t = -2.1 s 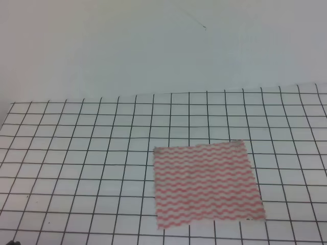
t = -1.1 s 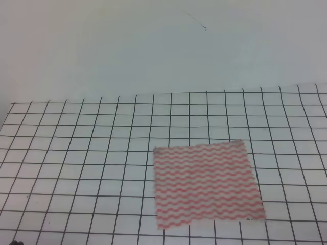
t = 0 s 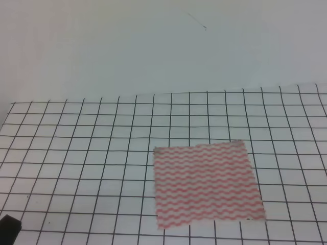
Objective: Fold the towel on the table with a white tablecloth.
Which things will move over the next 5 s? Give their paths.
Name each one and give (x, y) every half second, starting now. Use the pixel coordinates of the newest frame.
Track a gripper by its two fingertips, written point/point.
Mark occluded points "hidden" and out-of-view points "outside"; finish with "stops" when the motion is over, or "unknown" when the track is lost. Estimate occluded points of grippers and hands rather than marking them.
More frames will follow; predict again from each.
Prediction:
pink and white wavy-striped towel: (207, 184) (207, 184) (207, 184) (207, 184) (207, 184) (207, 184) (207, 184) (207, 183) (205, 179) (202, 172) (204, 165)
robot's left gripper: outside outside (27, 200)/(27, 200) (75, 172)/(76, 173) (87, 176)/(103, 184) (90, 178)/(107, 187) (91, 178)/(108, 186) (91, 179)/(108, 187) (92, 179)/(108, 188) (92, 181)/(108, 189) (93, 182)/(109, 191)
robot's right gripper: outside outside (324, 157)/(326, 156) (277, 197)/(285, 184) (255, 211)/(260, 194) (254, 220)/(253, 202) (252, 228)/(250, 210) (252, 225)/(251, 212) (249, 207)/(249, 206) (242, 180)/(242, 180) (242, 159)/(242, 159)

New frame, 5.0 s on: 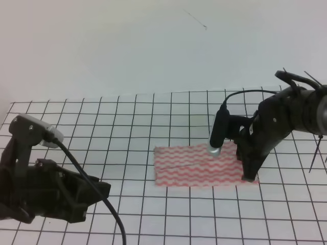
robot's left gripper: (93, 182)/(109, 191) (93, 183)/(109, 191) (93, 183)/(109, 191) (94, 184)/(109, 192) (100, 161)/(115, 166) (129, 137)/(142, 142) (152, 145)/(165, 148) (161, 156)/(173, 160) (164, 158)/(177, 163) (165, 159)/(177, 164) (169, 163)/(179, 167)
robot's right gripper: (242, 159)/(242, 159) (240, 150)/(240, 150) (240, 144)/(240, 144) (242, 151)/(244, 143) (231, 148)/(240, 125) (219, 160)/(230, 138) (216, 162)/(227, 141) (217, 164)/(227, 143) (219, 166)/(228, 144) stops

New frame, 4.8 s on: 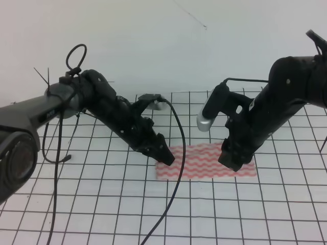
robot's left gripper: (167, 163)/(179, 167) (173, 154)/(177, 155) (171, 153)/(182, 157) (174, 157)/(188, 163) (172, 152)/(183, 160) (174, 160)/(184, 168) (179, 166)/(186, 171) (182, 160)/(182, 160) (177, 155)/(179, 157) (167, 143)/(182, 154) (166, 146)/(177, 153)
robot's right gripper: (220, 167)/(229, 145) (220, 167)/(230, 145) (222, 167)/(231, 144) (224, 167)/(232, 144) (224, 166)/(233, 143) (223, 166)/(233, 144) (223, 165)/(232, 143) (223, 165)/(232, 142) (223, 165)/(232, 142) (216, 161)/(226, 140) (211, 165)/(217, 155)

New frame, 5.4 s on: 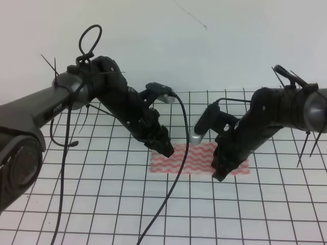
robot's left gripper: (172, 152)/(182, 158) (177, 156)/(187, 161) (170, 146)/(180, 152) (173, 154)/(183, 161) (179, 155)/(188, 162) (174, 153)/(180, 158) (186, 166)/(191, 170) (173, 151)/(179, 155) (173, 159)/(178, 163) (176, 151)/(176, 151) (168, 152)/(168, 152)

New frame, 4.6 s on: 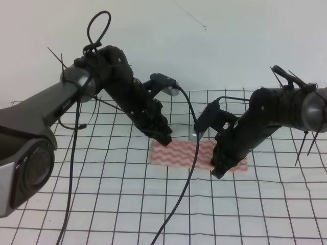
pink and white wavy-striped towel: (199, 154) (199, 155) (200, 155) (201, 155) (201, 155) (201, 155) (201, 155) (200, 155) (198, 155) (197, 155) (180, 156)
robot's left gripper: (174, 149)/(174, 149) (167, 153)/(167, 153) (166, 138)/(166, 138) (164, 104)/(164, 104) (146, 62)/(147, 62) (126, 94)/(127, 94) (133, 115)/(137, 116) (134, 117)/(138, 118) (134, 119)/(138, 121) (135, 120)/(138, 121) (132, 121)/(135, 122)
robot's right gripper: (217, 172)/(217, 172) (217, 172)/(217, 172) (221, 149)/(221, 149) (267, 101)/(267, 101) (277, 92)/(277, 92) (264, 107)/(268, 107) (249, 146)/(264, 145) (240, 158)/(255, 158) (232, 159)/(246, 158) (229, 152)/(232, 152) (192, 146)/(193, 146)

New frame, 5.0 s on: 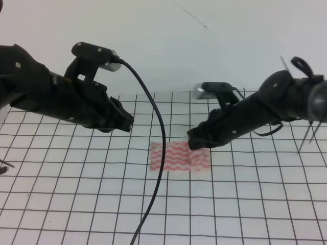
pink and white wavy-striped towel: (180, 156) (173, 156) (171, 156) stops
robot's left gripper: (132, 121)/(135, 122) (126, 122)/(130, 124) (126, 122)/(130, 123) (134, 128)/(138, 130) (146, 138)/(149, 139) (124, 98)/(124, 98) (50, 103)/(50, 103) (46, 172)/(46, 172) (45, 174)/(46, 174) (17, 183)/(17, 183) outside
robot's right gripper: (192, 146)/(193, 146) (161, 153)/(163, 153) (143, 147)/(154, 142) (172, 137)/(174, 136) (179, 130)/(179, 130) (223, 43)/(223, 43) (310, 65)/(310, 65) outside outside stops

